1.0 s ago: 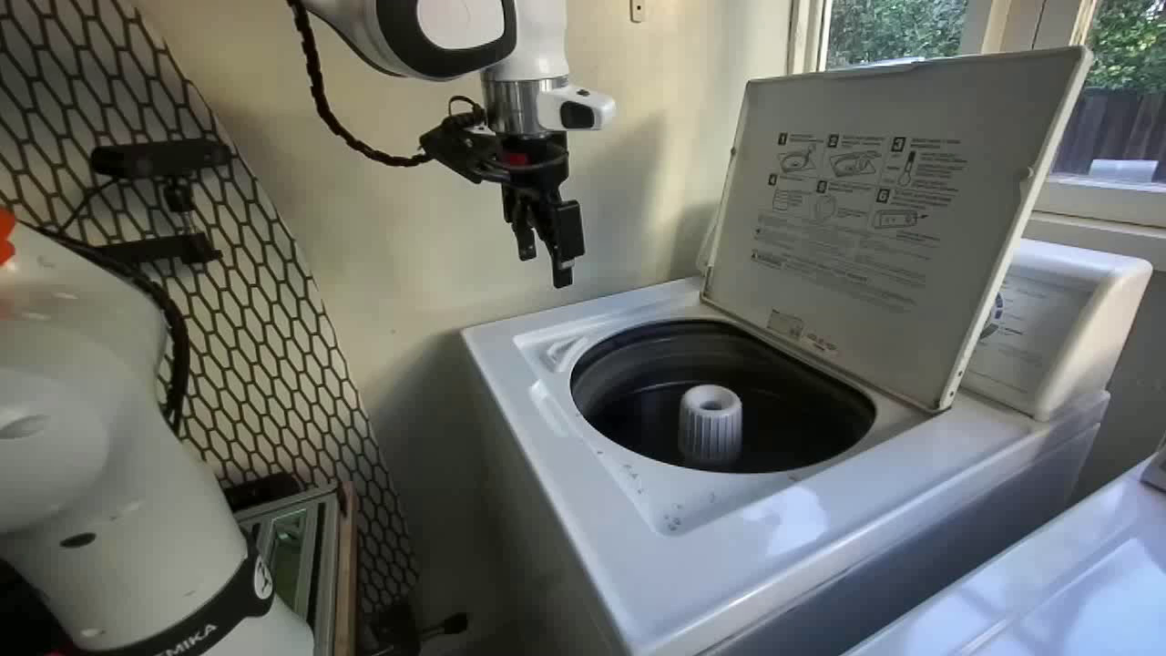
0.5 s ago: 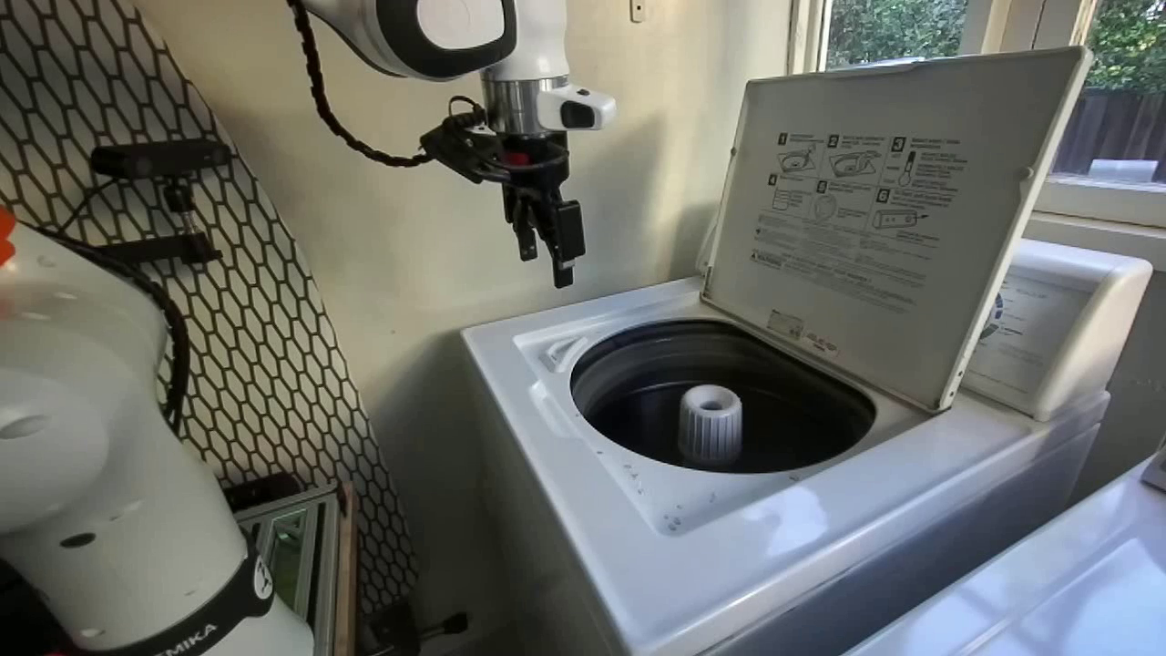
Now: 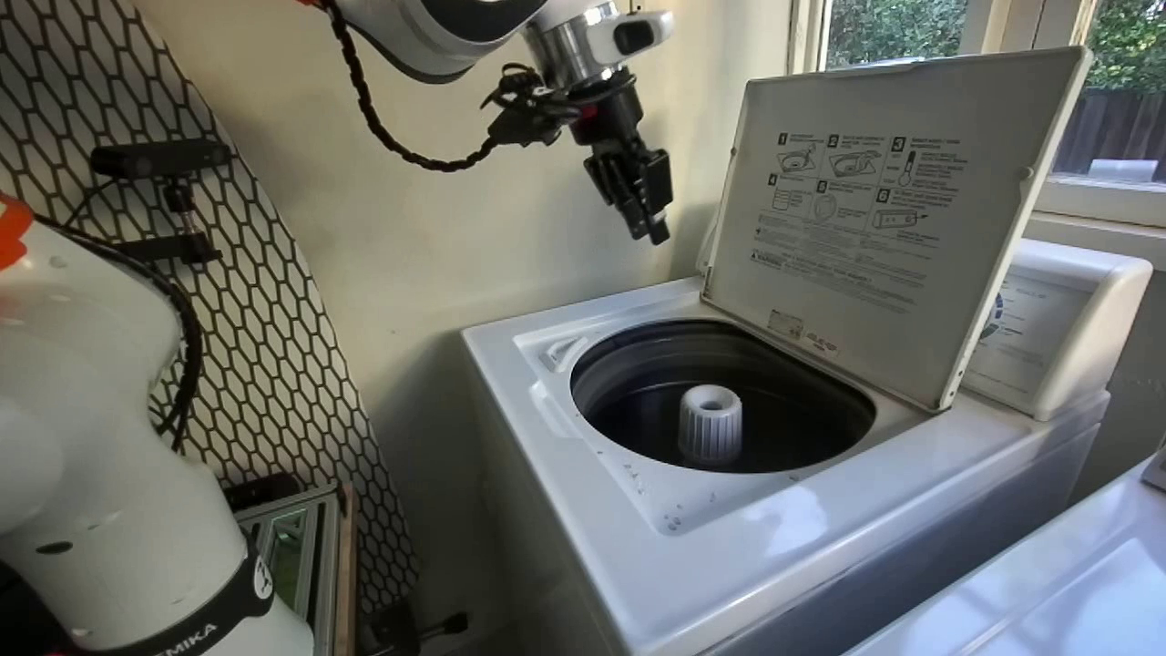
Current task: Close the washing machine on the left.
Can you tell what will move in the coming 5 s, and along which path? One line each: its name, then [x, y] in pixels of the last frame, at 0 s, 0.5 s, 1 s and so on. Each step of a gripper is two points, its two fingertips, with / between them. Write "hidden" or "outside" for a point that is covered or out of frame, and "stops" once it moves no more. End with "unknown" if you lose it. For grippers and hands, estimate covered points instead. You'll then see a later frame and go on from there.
white washing machine lid: [874, 215] [874, 215] [874, 215] [874, 215] [874, 215] [874, 215] [874, 215] [874, 215] [870, 212] [851, 215] [795, 254]
gripper: [663, 242]/[643, 238] [828, 124]/[827, 124] [888, 82]/[887, 82] [901, 57]/[900, 58] [942, 21]/[942, 22] [976, 32]/[976, 33] [998, 36]/[997, 36] [1013, 43]/[1013, 43] [998, 50]/[997, 50] [968, 51]/[967, 51] [900, 106]/[899, 106]

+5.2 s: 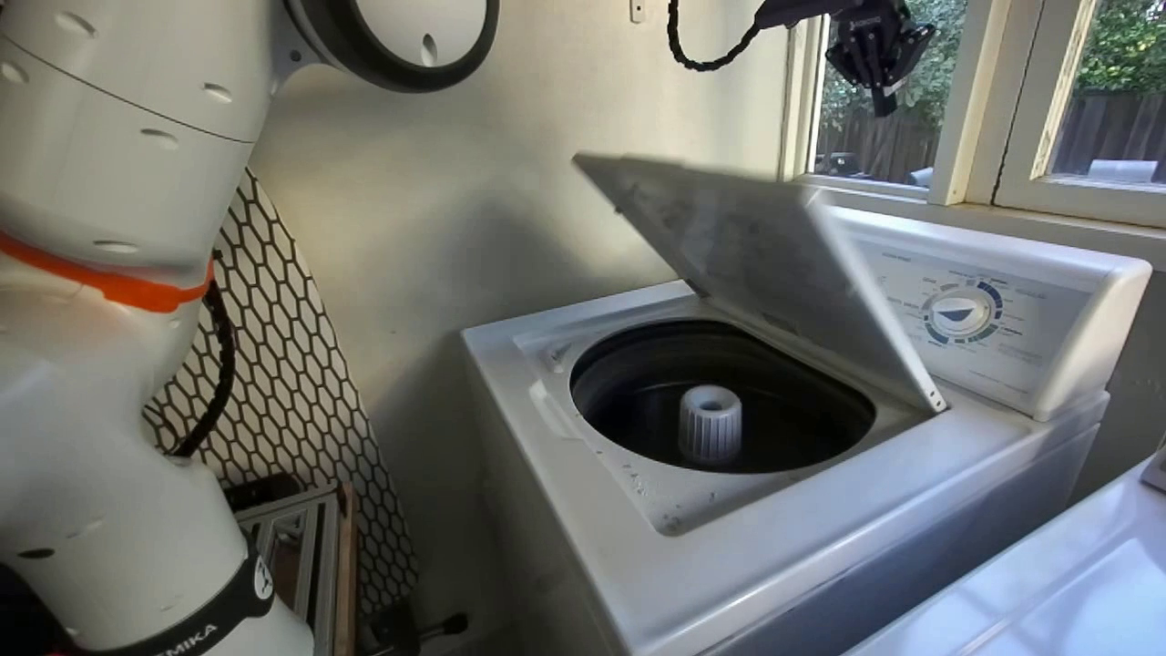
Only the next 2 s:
white washing machine lid: [772, 270] [714, 393] stops
gripper: [892, 113]/[891, 113] [862, 120]/[861, 120] [847, 132]/[825, 128] [794, 185]/[770, 173] [722, 132]/[700, 125]

